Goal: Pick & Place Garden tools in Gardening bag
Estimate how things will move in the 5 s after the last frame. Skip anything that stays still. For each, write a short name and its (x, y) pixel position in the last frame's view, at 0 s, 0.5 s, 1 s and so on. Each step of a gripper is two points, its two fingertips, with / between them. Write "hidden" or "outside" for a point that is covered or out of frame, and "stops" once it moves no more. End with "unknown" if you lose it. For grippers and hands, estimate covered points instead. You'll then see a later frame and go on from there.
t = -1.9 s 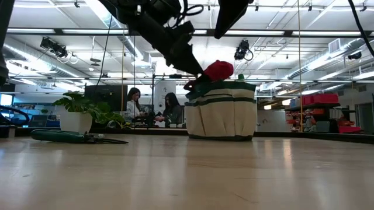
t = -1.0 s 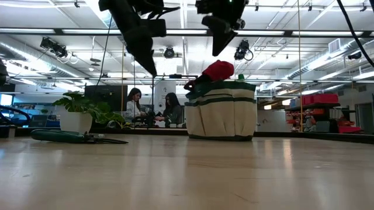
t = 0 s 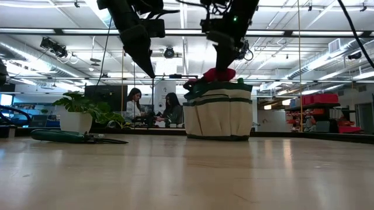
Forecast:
green-handled pruning shears: (76, 137) (76, 137) (76, 137) (76, 137) (76, 137) (76, 137) (77, 137) (77, 137) (99, 125) (128, 100) (167, 54)
robot's left gripper: (153, 76)/(152, 75) (147, 74)/(146, 72) (112, 61)/(104, 53) (75, 98)/(61, 94) (80, 115)/(68, 115) (78, 124)/(69, 125) (73, 133)/(64, 134) (65, 143)/(60, 144) (87, 131)/(84, 131) (121, 108)/(120, 108) (157, 66)/(156, 66)
robot's right gripper: (217, 74)/(218, 74) (215, 63)/(216, 63) (209, 49)/(210, 50) (208, 33)/(209, 35) (206, 30)/(206, 33) (205, 30)/(206, 32) (203, 28)/(203, 30) (203, 28)/(203, 30) (207, 32)/(207, 34) (228, 47)/(229, 48) (235, 46)/(237, 46)

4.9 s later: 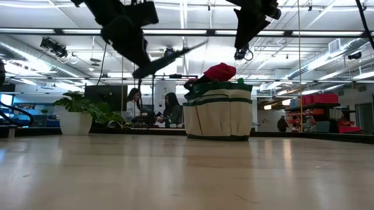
green-handled pruning shears: (167, 59) (170, 30) (170, 24) (171, 22) (171, 20) (171, 19) (171, 18) (171, 19) (171, 20) (182, 25) (206, 22)
robot's left gripper: (153, 75)/(153, 75) (161, 40)/(161, 39) (160, 38)/(160, 38) (161, 36)/(161, 36) (162, 34)/(163, 34) (162, 33)/(163, 33) (163, 31)/(164, 31) (163, 31)/(164, 31) (163, 32)/(164, 32) (159, 34)/(163, 34) (156, 39)/(158, 40)
robot's right gripper: (237, 48)/(238, 48) (219, 26)/(221, 27) (189, 18)/(191, 20) (192, 18)/(194, 20) (188, 8)/(190, 11) outside/(190, 10) outside/(188, 10) outside/(176, 5) (172, 3)/(173, 5) (181, 6)/(182, 8) (203, 2)/(204, 4)

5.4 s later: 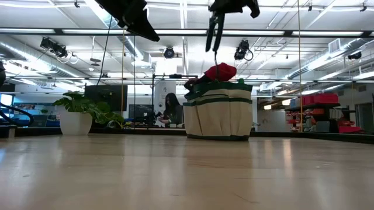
green-handled pruning shears: (217, 25) (219, 41) (221, 57) (226, 72) (228, 80) (228, 84) hidden hidden hidden hidden hidden
red and black gardening gloves: (212, 76) (213, 77) (213, 77) (215, 78) (217, 78) (219, 77) stops
robot's right gripper: (210, 10)/(212, 11) (210, 29)/(212, 30) (213, 48)/(214, 48) (217, 63)/(218, 64) (219, 71)/(220, 72) (217, 78)/(219, 80) (216, 77)/(220, 80) (214, 71)/(217, 74) (217, 64)/(220, 67) (224, 46)/(226, 50) (228, 38)/(230, 42)

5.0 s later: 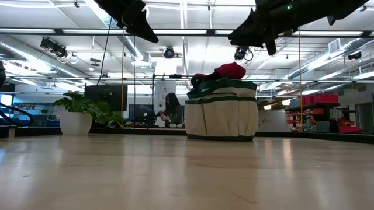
robot's left gripper: (155, 40)/(157, 41) (151, 48)/(152, 48) (133, 50)/(134, 48) (119, 56)/(117, 52) (115, 58)/(112, 54) (116, 62)/(113, 57) (115, 62)/(113, 57) (107, 28)/(104, 20) (92, 4)/outside (90, 2)/outside (93, 9)/(90, 0)
robot's right gripper: (228, 38)/(230, 42) (229, 36)/(230, 40) (240, 29)/(241, 31) (261, 26)/(261, 30) (270, 44)/(269, 47) (272, 63)/(272, 66) (273, 63)/(272, 66) (277, 44)/(276, 48) (289, 17)/(287, 22) (302, 10)/(300, 15) (302, 12)/(301, 16)

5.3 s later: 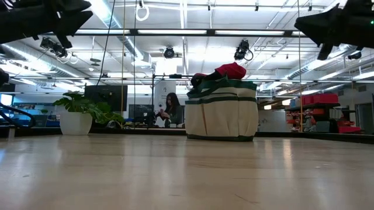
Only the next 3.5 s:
robot's left gripper: (93, 13)/(92, 4) (93, 13)/(92, 5) (93, 12)/(92, 3) (103, 42)/(102, 37) (104, 57)/(103, 53) stops
robot's right gripper: (295, 20)/(294, 24) (293, 53)/(291, 55) stops

